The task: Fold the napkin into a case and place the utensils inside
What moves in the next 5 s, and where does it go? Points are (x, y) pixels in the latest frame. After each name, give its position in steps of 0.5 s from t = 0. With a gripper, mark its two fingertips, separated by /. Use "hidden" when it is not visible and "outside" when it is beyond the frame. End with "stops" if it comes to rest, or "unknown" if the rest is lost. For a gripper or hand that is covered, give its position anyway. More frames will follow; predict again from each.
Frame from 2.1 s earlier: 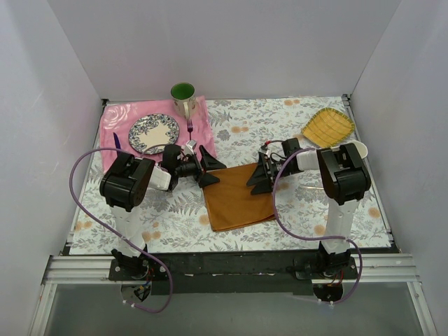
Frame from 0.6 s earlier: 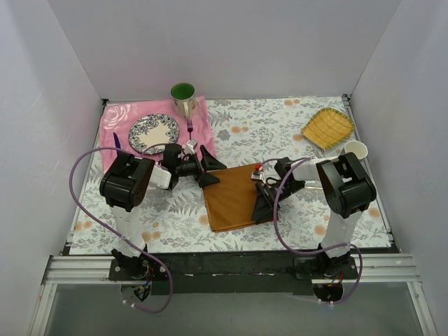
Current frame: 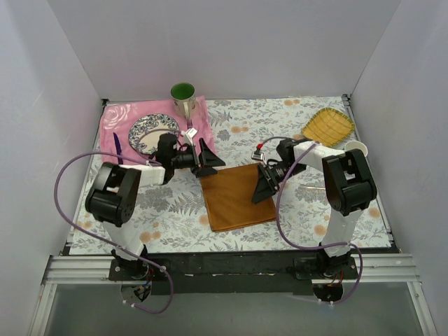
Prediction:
robot's left gripper: (217, 172)/(225, 163) (209, 208)/(209, 215) (213, 228)/(210, 235) (215, 228)/(213, 233) (217, 233)/(216, 235) (228, 223)/(227, 225) (238, 188)/(238, 190) (246, 175)/(246, 177) (247, 167)/(247, 169) stops
robot's right gripper: (251, 201)/(253, 202) (253, 184)/(255, 184) (252, 180)/(253, 179) (253, 183)/(254, 182) (248, 183)/(249, 183) (243, 179)/(245, 178) (262, 157)/(270, 156) (266, 170)/(270, 171) (266, 172)/(268, 173) (267, 177)/(267, 177) (263, 182)/(263, 182)

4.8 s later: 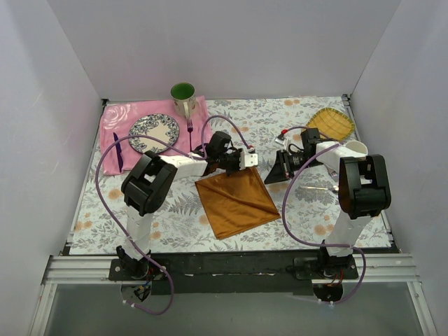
robot's left gripper: (247, 167)/(247, 169) (248, 164)/(248, 169) (211, 131)/(221, 141) (222, 179)/(226, 171) (232, 188)/(237, 179) (226, 186)/(230, 176) stops
robot's right gripper: (264, 182)/(264, 182) (261, 184)/(261, 184) (253, 181)/(255, 180) (237, 198)/(237, 198) (240, 202)/(240, 202) (243, 203)/(243, 203) (236, 197)/(238, 197) (224, 197)/(227, 203) (228, 202)/(231, 208) (241, 206)/(244, 210) (253, 209)/(254, 213)

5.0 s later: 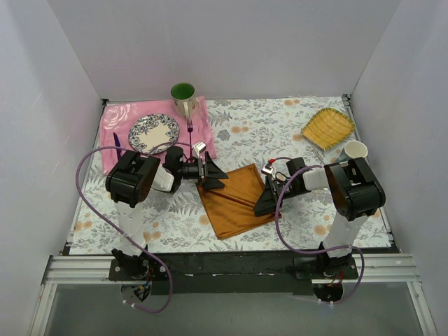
robot's left gripper: (223, 185)/(228, 177) (230, 182)/(235, 175) (254, 199)/(257, 192) (254, 206)/(259, 199) (246, 198)/(250, 190) (240, 175)/(244, 173) (220, 181)/(224, 185) (211, 185)/(216, 187) (206, 184)/(212, 185) (207, 182)/(212, 183) (207, 178)/(214, 180)
robot's right gripper: (253, 209)/(254, 213) (253, 201)/(254, 201) (261, 211)/(261, 211) (264, 214)/(264, 214) (264, 214)/(264, 214) (261, 207)/(261, 207) (251, 175)/(251, 175) (249, 188)/(249, 188) (250, 200)/(250, 200) (251, 195)/(251, 195) (254, 186)/(255, 185)

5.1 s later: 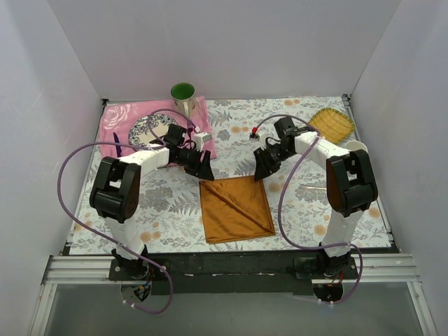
robot's left gripper: (207, 176)/(214, 179) (201, 168)/(208, 175) (200, 171)/(207, 178) (200, 172)/(207, 179) (212, 167)/(218, 175) (232, 174)/(236, 183) (237, 179)/(239, 184) (240, 181)/(240, 182) (239, 183)/(239, 185) (239, 181)/(239, 182) (237, 179)/(238, 185)
robot's right gripper: (254, 180)/(256, 178) (256, 171)/(261, 164) (256, 177)/(261, 171) (257, 180)/(258, 178) (254, 178)/(254, 178) (252, 177)/(252, 177) (250, 175)/(250, 175) (249, 179)/(253, 174) (248, 176)/(252, 170) (246, 181)/(249, 177) (246, 181)/(246, 181)

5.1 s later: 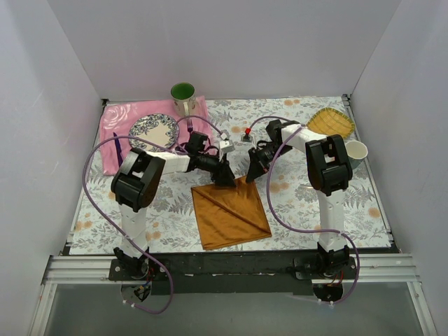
brown cloth napkin: (231, 213) (232, 209) (232, 209) (233, 208) (233, 207) (234, 207) (236, 194) (242, 158) (248, 122) (247, 128) (246, 147)
robot's left gripper: (234, 178)/(236, 185) (214, 171)/(216, 182) (231, 172)/(231, 184) (224, 182)/(224, 188) (212, 186)/(212, 190) (206, 185)/(206, 187) (202, 183)/(202, 184) (204, 138)/(204, 139) (215, 102)/(216, 103) (218, 107)/(219, 108) (218, 148)/(219, 150)
robot's right gripper: (246, 181)/(246, 181) (245, 177)/(245, 177) (242, 179)/(242, 179) (243, 178)/(243, 178) (246, 177)/(246, 177) (247, 177)/(247, 177) (247, 175)/(247, 175) (258, 139)/(258, 139) (270, 104)/(270, 104) (273, 111)/(273, 111) (273, 149)/(273, 149)

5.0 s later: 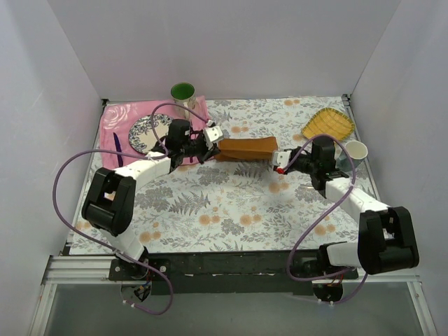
brown cloth napkin: (246, 149) (248, 172) (252, 191) (250, 196) (247, 202) (245, 205) (244, 205) stops
robot's left gripper: (218, 150)/(219, 151) (218, 187)/(218, 189) (221, 206)/(221, 208) (218, 222)/(219, 226) (220, 198)/(225, 218) (211, 179)/(224, 191) (205, 177)/(218, 186) (201, 183)/(213, 188) (214, 192)/(224, 197) (223, 200)/(233, 200) (222, 205)/(233, 203)
robot's right gripper: (273, 152)/(273, 152) (272, 192)/(272, 192) (272, 222)/(272, 222) (284, 241)/(275, 223) (276, 190)/(283, 173) (273, 184)/(284, 180) (272, 188)/(273, 188) (262, 188)/(264, 188) (262, 166)/(271, 162) (249, 177)/(256, 179) (250, 182)/(256, 185)

